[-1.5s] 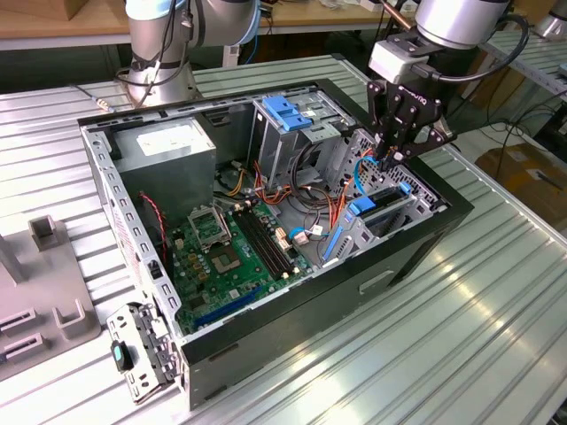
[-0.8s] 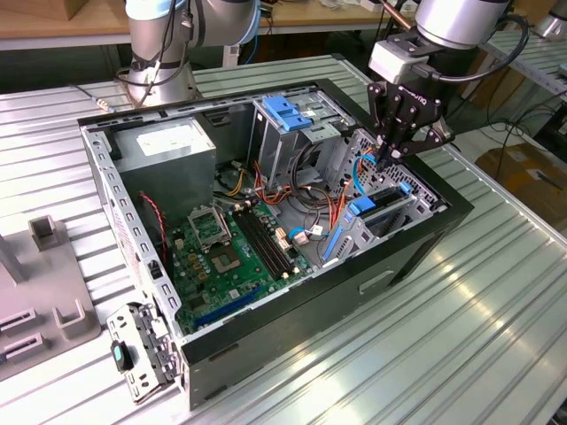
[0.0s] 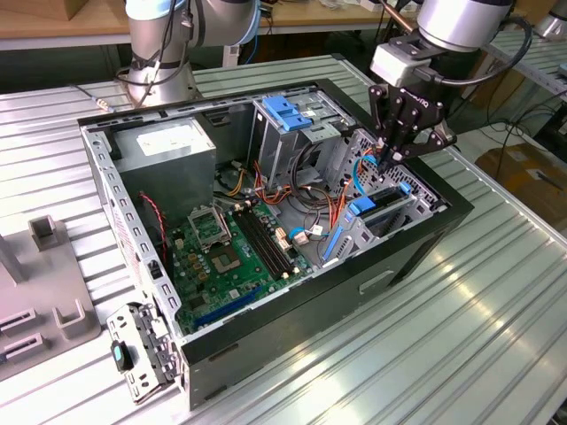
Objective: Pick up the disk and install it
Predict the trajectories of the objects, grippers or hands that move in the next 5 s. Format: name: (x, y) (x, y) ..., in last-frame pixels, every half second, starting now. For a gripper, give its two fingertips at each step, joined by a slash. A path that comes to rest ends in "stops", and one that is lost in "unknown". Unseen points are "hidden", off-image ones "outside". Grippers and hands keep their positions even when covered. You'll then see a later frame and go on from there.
gripper: (385, 161)/(388, 164) (386, 163)/(389, 166) (387, 165)/(390, 167) (392, 168)/(395, 171) (391, 171)/(394, 174) (386, 170)/(389, 173) (387, 173)/(390, 175) (389, 177)/(392, 180) (387, 180)/(390, 182) stops

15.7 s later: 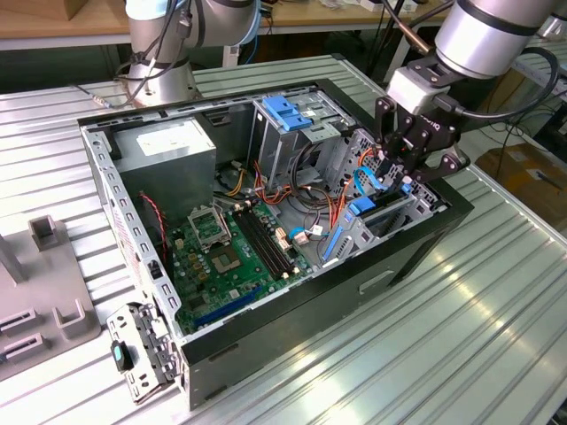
gripper: (384, 173)/(397, 186) (384, 173)/(397, 185) (384, 173)/(397, 185) (385, 172)/(398, 185) (385, 169)/(398, 182) (386, 165)/(398, 177) (387, 163)/(400, 175) (390, 159)/(403, 171) (393, 157)/(406, 168) stops

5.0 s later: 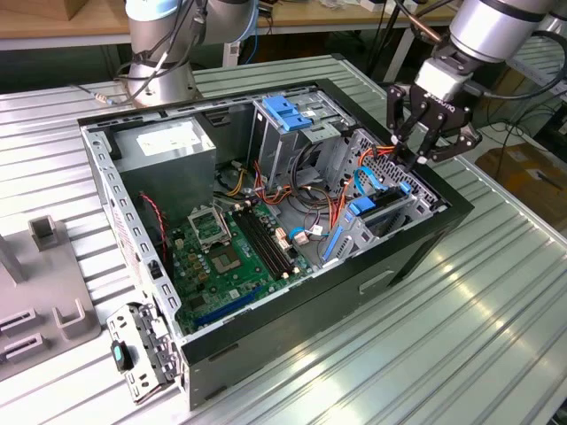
gripper: (396, 156)/(410, 166) (395, 156)/(411, 165) (395, 156)/(411, 165) (395, 156)/(411, 165) (395, 156)/(411, 165) (395, 156)/(411, 164) (396, 155)/(412, 164) (401, 153)/(417, 161) (400, 152)/(416, 159) (400, 151)/(416, 158) (400, 147)/(416, 154)

